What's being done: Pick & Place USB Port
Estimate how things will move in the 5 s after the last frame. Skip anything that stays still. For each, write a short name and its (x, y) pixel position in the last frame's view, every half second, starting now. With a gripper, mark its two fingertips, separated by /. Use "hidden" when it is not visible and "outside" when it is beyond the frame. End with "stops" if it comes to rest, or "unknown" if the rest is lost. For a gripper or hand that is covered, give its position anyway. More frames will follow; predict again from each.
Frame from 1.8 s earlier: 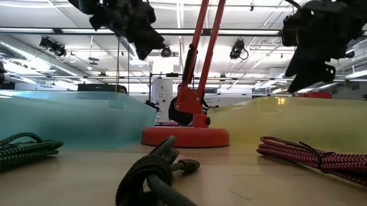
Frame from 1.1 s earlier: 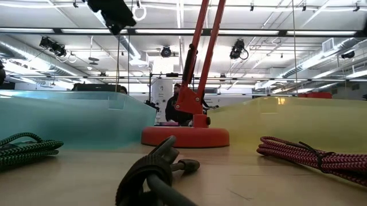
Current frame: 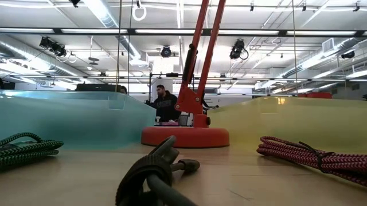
bundled black cable: hidden hidden hidden hidden (299, 44) (259, 68) hidden hidden hidden hidden hidden
robot's right gripper: outside outside outside outside (311, 51)/(311, 51) (263, 72)/(263, 72) (271, 90)/(272, 90) (254, 72)/(261, 80) (332, 2)/(325, 32) outside outside

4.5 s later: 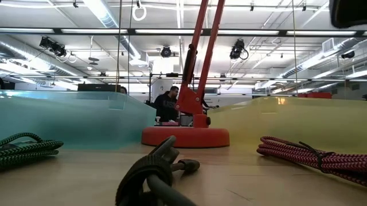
red braided cable: (319, 160) (317, 160) (315, 161) (310, 162) (297, 164) (297, 94) (291, 36) (266, 38) (235, 33) (203, 26) (198, 31)
robot's left gripper: outside outside outside outside outside outside outside (144, 28)/(147, 25) (166, 25)/(167, 19) (176, 20)/(176, 14) (194, 25)/(194, 20)
robot's right gripper: outside outside (337, 145)/(336, 162) (310, 149)/(314, 164) (319, 174)/(319, 175) (340, 88)/(340, 88) (308, 28)/(308, 28) (274, 37)/(274, 37) (230, 31)/(230, 31) (206, 27)/(206, 27) (196, 34)/(196, 34)

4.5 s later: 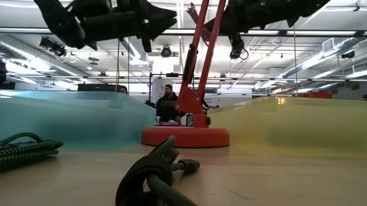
red braided cable: (201, 26) (198, 31) (195, 36) (186, 46) (135, 67) (91, 80) hidden hidden hidden hidden hidden
robot's left gripper: (177, 20)/(177, 14) (194, 25)/(194, 20) (193, 23)/(193, 22) (187, 40)/(187, 39) (137, 64)/(137, 63) (96, 79)/(96, 78) (90, 82)/(92, 72) (63, 52)/(62, 34) outside outside outside
robot's right gripper: (205, 27)/(205, 27) (196, 34)/(196, 34) (198, 36)/(198, 36) (202, 46)/(202, 48) (210, 60)/(211, 63) (210, 63)/(211, 66) (210, 62)/(210, 65) (212, 67)/(214, 70) stops

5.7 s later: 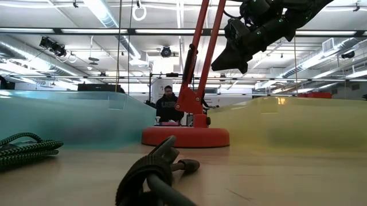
bundled black cable: hidden hidden hidden (45, 18) (118, 50) (162, 54) (173, 45) (184, 36) (189, 31) stops
robot's left gripper: outside outside outside (52, 24)/(52, 23) (131, 53)/(132, 52) (172, 46)/(173, 45) (180, 31)/(180, 30) (192, 37)/(192, 36) (194, 29)/(194, 27) (194, 28)/(194, 27) (196, 25)/(196, 23)
robot's right gripper: (212, 66)/(213, 69) (212, 66)/(213, 69) (212, 66)/(213, 69) (211, 64)/(212, 67) (207, 56)/(208, 59) (202, 43)/(202, 46) (198, 32)/(199, 35) (199, 32)/(199, 36) (198, 27)/(199, 34) (197, 22)/(198, 30) (193, 24)/(194, 31)

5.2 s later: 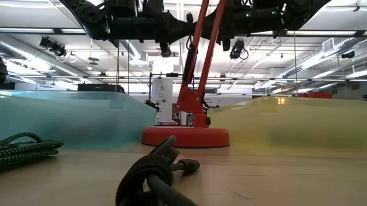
bundled black cable: (190, 31) (188, 40) (186, 49) (190, 39) (192, 32) (199, 41) (230, 62) (256, 78) (266, 78) hidden hidden
robot's left gripper: (196, 29)/(196, 27) (193, 39)/(193, 37) (189, 47)/(190, 46) (195, 37)/(195, 36) (197, 28)/(197, 26) (196, 34)/(197, 29) (192, 45)/(193, 38) (173, 76)/(173, 70) (145, 84)/(144, 77) (118, 62)/(113, 51) (68, 19)/outside
robot's right gripper: (193, 24)/(194, 32) (193, 30)/(194, 37) (193, 27)/(194, 35) (193, 29)/(195, 36) (190, 21)/(191, 30) (190, 29)/(190, 30) (203, 44)/(203, 44) (249, 76)/(249, 76) (261, 75)/(262, 77) (259, 75)/(262, 83) (241, 67)/(246, 73)

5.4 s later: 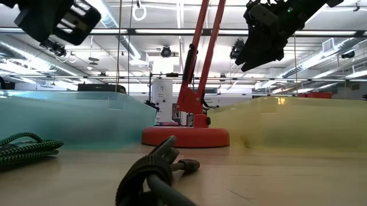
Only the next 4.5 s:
green braided cable: (24, 151) (24, 151) (24, 151) (24, 151) (22, 151) (6, 149) (19, 66) (94, 79) (107, 78) (102, 69)
robot's left gripper: (37, 34)/outside (35, 60)/outside (37, 82)/outside (13, 118)/outside (21, 114)/outside outside outside (81, 97)/(77, 96) (129, 26)/(128, 25) (105, 75)/(106, 74)
robot's right gripper: (237, 63)/(243, 70) (237, 63)/(242, 69) (234, 60)/(239, 66) (234, 59)/(239, 66) (233, 58)/(238, 65) (232, 57)/(237, 65) (232, 57)/(237, 64) (232, 57)/(237, 64) (234, 60)/(239, 66) (234, 60)/(239, 66)

